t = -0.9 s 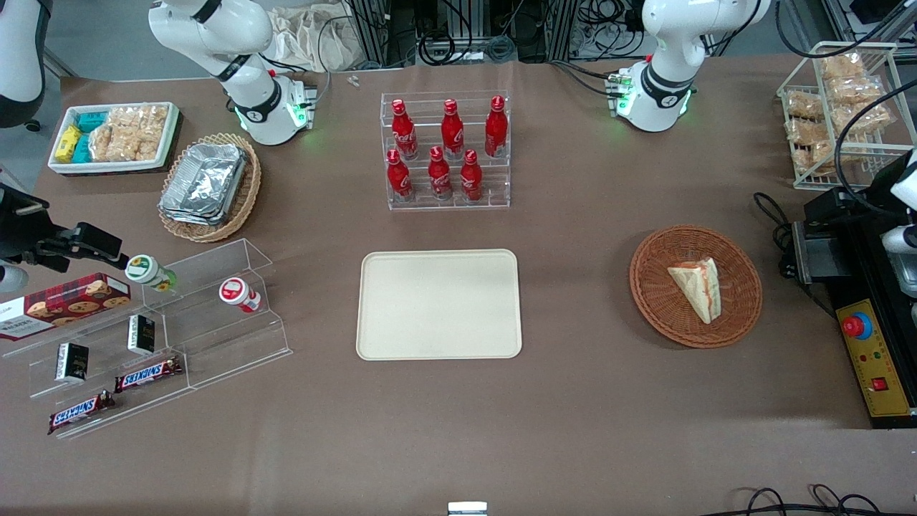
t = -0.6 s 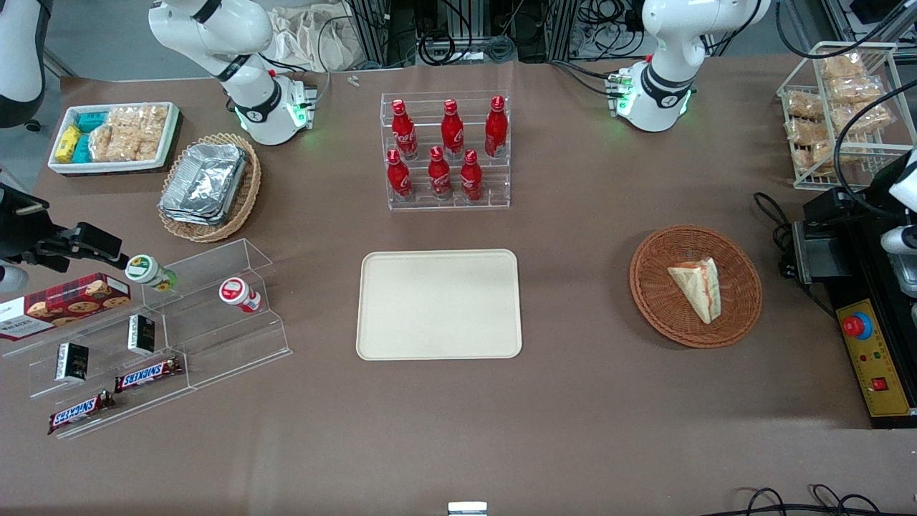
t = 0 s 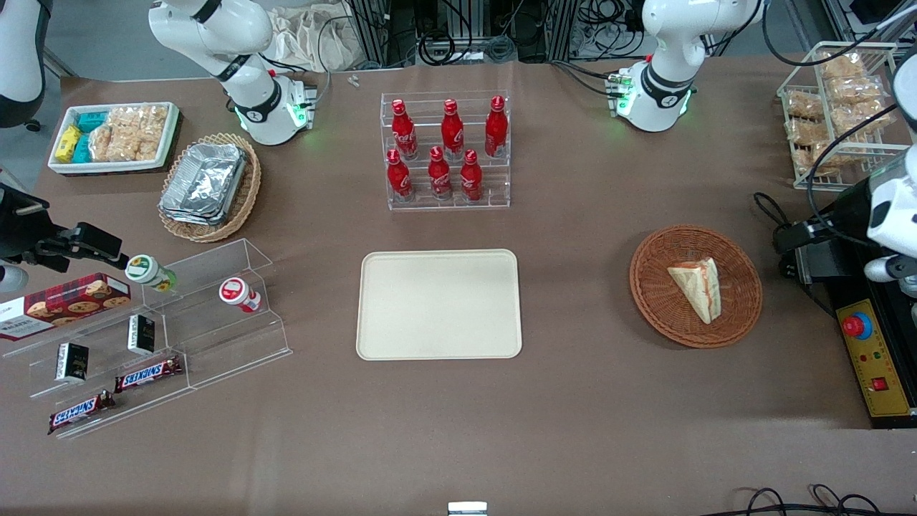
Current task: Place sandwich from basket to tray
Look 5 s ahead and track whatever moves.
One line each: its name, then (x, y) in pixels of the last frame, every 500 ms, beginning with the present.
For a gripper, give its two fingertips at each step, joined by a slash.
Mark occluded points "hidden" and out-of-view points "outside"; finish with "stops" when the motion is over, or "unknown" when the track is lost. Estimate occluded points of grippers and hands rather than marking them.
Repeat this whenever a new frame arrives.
triangular sandwich: (698, 287) (698, 287) (698, 287) (698, 287) (698, 287) (699, 289) (703, 293) (711, 294) (725, 287) (699, 275) (592, 271)
gripper: (775, 250)/(822, 235) (738, 269)/(771, 244) (705, 275)/(734, 250) (686, 286)/(711, 262) (685, 287)/(708, 266) (699, 283)/(706, 277) (703, 285)/(707, 281) (711, 286)/(715, 282) (723, 279)/(728, 275) (708, 263)/(715, 258) (589, 251)/(596, 248)

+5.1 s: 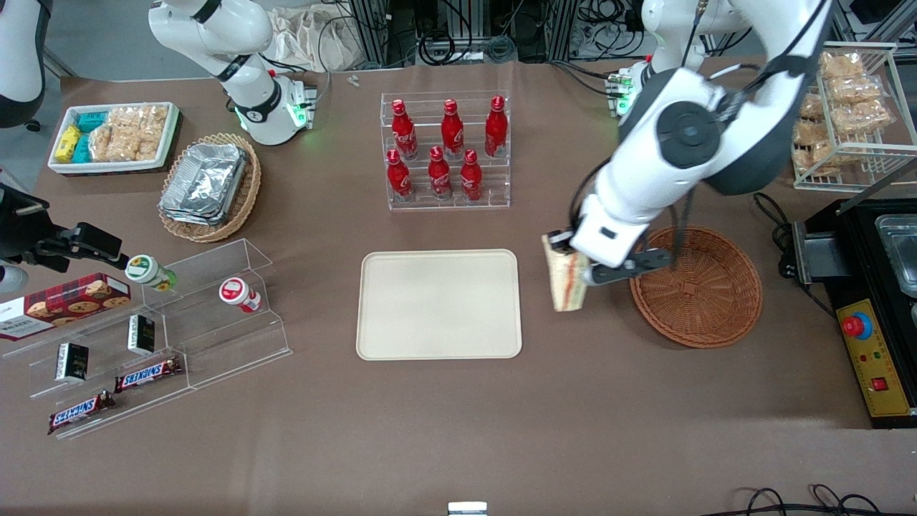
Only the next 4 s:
triangular sandwich: (566, 271) (523, 282) (502, 291) (501, 299) (501, 305) stops
gripper: (564, 254)/(572, 252) (511, 255)/(518, 254) (502, 265)/(509, 265) (502, 278)/(508, 278) (499, 291)/(509, 290) (486, 298)/(522, 296) (515, 302)/(558, 294) (602, 281)/(650, 271) (767, 239)/(823, 244)

